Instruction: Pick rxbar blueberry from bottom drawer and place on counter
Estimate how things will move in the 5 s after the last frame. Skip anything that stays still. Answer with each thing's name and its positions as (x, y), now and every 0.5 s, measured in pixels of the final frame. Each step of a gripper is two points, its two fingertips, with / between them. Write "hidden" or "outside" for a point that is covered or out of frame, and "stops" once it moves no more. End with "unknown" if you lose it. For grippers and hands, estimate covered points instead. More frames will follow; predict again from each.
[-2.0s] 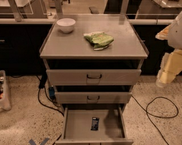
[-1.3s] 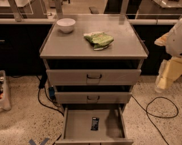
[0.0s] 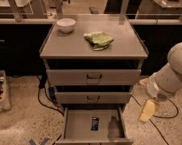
robot gripper: (142, 122)/(140, 82) (142, 123)/(141, 83) (145, 126)/(144, 88) (136, 130)/(136, 95) (127, 134)/(128, 102) (123, 135)/(124, 105) (120, 137)/(121, 107) (114, 139)/(115, 111) (107, 141)/(109, 115) (107, 142)/(109, 116) (100, 144)/(101, 119)

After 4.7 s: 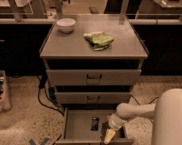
robot gripper: (106, 143)/(108, 117) (97, 144)/(98, 119) (93, 144)/(93, 120) (91, 143)/(91, 119) (92, 141)/(91, 118) (94, 137)/(92, 115) (95, 134)/(94, 112) (95, 135)/(90, 115) (94, 134)/(90, 113) (93, 134)/(90, 113) (91, 135)/(91, 114)

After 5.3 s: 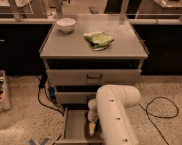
robot gripper: (91, 135)/(91, 114) (92, 136)/(92, 115) (93, 137)/(93, 116) (93, 137)/(93, 117) (93, 136)/(94, 117) (94, 136)/(94, 117) (94, 135)/(94, 117) (94, 135)/(95, 118) (95, 135)/(95, 119) (95, 131)/(95, 122) (96, 127)/(96, 125)

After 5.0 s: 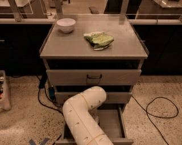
dark blue rxbar blueberry bar: hidden hidden hidden hidden hidden (96, 126) (97, 126) (97, 125) (100, 122) (100, 119) hidden
robot gripper: (96, 127)/(96, 125) (96, 127)/(96, 125) (96, 126)/(96, 125) (96, 126)/(96, 124) (96, 126)/(96, 124) (97, 127)/(97, 125) (98, 128)/(98, 126) (99, 126)/(98, 124) (102, 122)/(100, 120) (103, 119)/(102, 117) (107, 116)/(106, 114)

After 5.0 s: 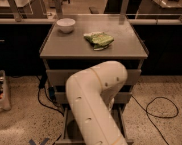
dark blue rxbar blueberry bar: hidden hidden hidden hidden hidden (115, 97) (115, 93) (115, 87) (115, 69) (116, 57) (114, 46)
robot gripper: (107, 116)/(106, 114) (118, 114)/(116, 112) (120, 111)/(119, 109) (119, 108)/(118, 105) (119, 104)/(117, 102) (119, 98)/(117, 95) (119, 95)/(116, 91) (119, 90)/(116, 84) (120, 72)/(117, 64) (122, 59)/(118, 51) (120, 48)/(117, 39)

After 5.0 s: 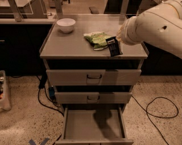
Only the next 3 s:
dark blue rxbar blueberry bar: (114, 46) (114, 46) (111, 40) (111, 41) (111, 41) (110, 43) (108, 49)
robot gripper: (120, 48)/(117, 39) (119, 47)/(116, 38) (117, 42)/(113, 33) (116, 42)/(113, 34) (116, 42)/(112, 34) (115, 44)/(114, 29) (111, 50)/(118, 12)

